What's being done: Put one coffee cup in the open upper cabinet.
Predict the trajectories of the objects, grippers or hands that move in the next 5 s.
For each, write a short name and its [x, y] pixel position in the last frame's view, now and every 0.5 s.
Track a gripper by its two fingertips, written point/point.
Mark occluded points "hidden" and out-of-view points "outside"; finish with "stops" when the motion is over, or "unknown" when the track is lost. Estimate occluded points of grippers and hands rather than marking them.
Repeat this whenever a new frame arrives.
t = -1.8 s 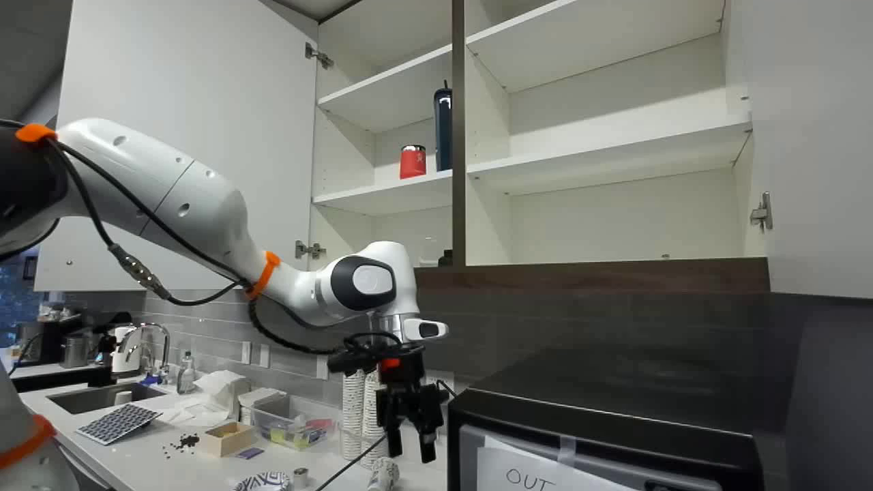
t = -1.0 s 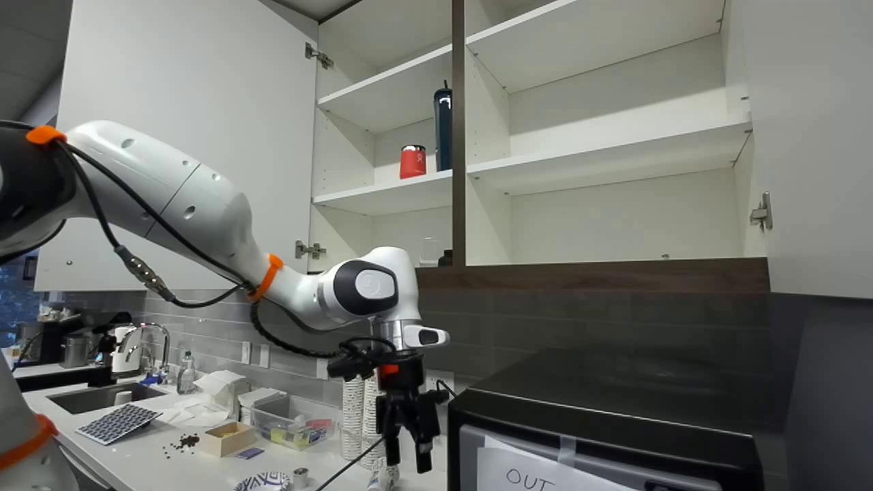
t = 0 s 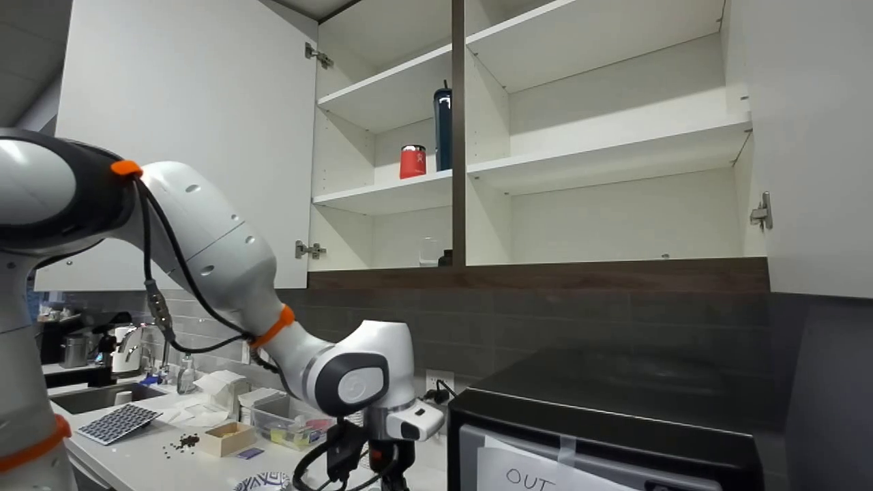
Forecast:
patterned paper coffee cup: hidden hidden hidden hidden hidden hidden hidden hidden [356, 484] [351, 431] [345, 373]
gripper: outside outside outside outside outside outside outside outside outside [357, 417]/[356, 417] [358, 367]/[357, 367]

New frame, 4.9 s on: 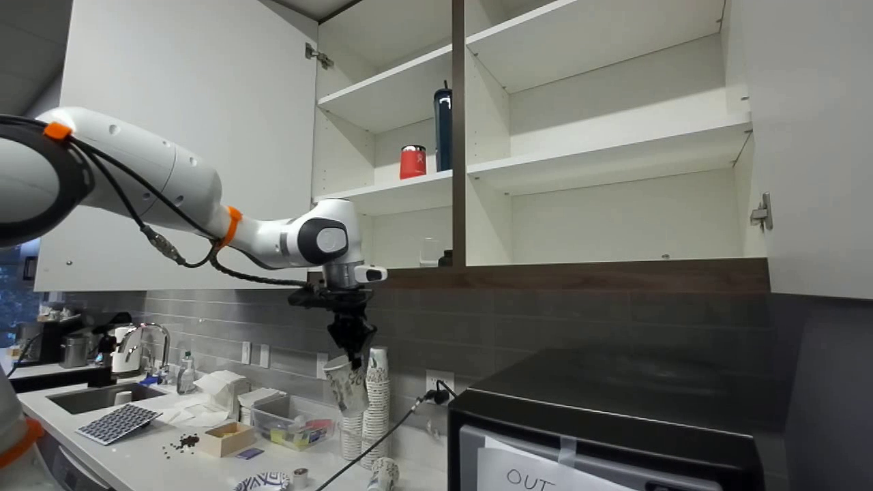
patterned paper coffee cup: [346, 386] [339, 338] [332, 290] [329, 261] [357, 377] [381, 476] hidden hidden hidden hidden hidden
gripper: [358, 369]/[357, 369] [358, 360]/[357, 360] [343, 277]/[342, 277] [336, 245]/[335, 245] [346, 245]/[332, 246] [368, 254]/[340, 258] [373, 280]/[344, 285] [364, 339]/[334, 344] [363, 355]/[332, 359] [375, 410]/[347, 410] [367, 478]/[341, 467]

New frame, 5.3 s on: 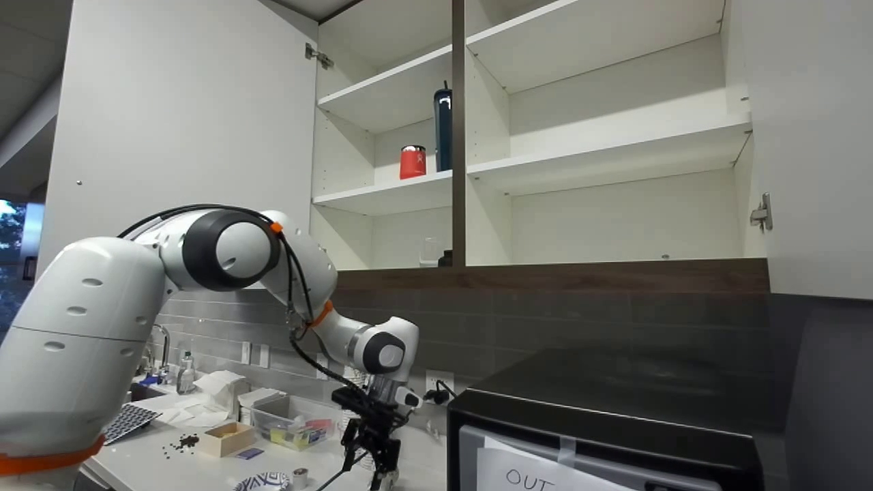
gripper: [374, 489]/[347, 472] [379, 489]/[353, 472] outside/[389, 484] outside/[418, 490] outside outside outside outside outside outside [425, 469]/[424, 468]

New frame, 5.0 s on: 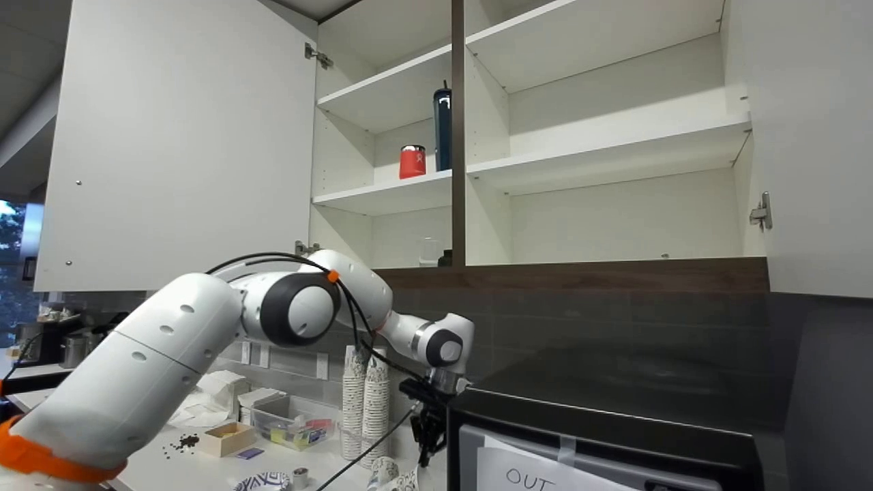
patterned paper coffee cup: [405, 484] [382, 471] [364, 472] [357, 442] [351, 413] [339, 349] [336, 274] [346, 248] [346, 237] stops
gripper: [425, 469]/[424, 468] [399, 446]/[398, 445] [378, 445]/[377, 445] [354, 388]/[353, 387] [355, 390]/[354, 389] [342, 322]/[341, 322] [326, 248]/[326, 249] [335, 227]/[335, 227] [331, 220]/[331, 221] [330, 219]/[329, 219] [334, 225]/[334, 226]

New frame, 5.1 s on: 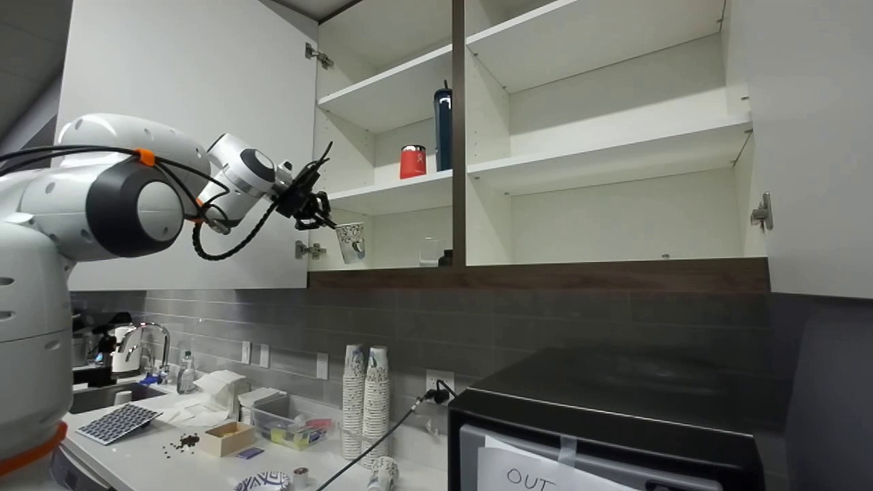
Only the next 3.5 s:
gripper: [336, 226]/[335, 227] [341, 227]/[340, 228] [346, 230]/[346, 231] [351, 230]/[350, 231] [352, 231]/[352, 232] [355, 227]/[350, 233] [360, 215]/[341, 232] [346, 220]/[319, 234]

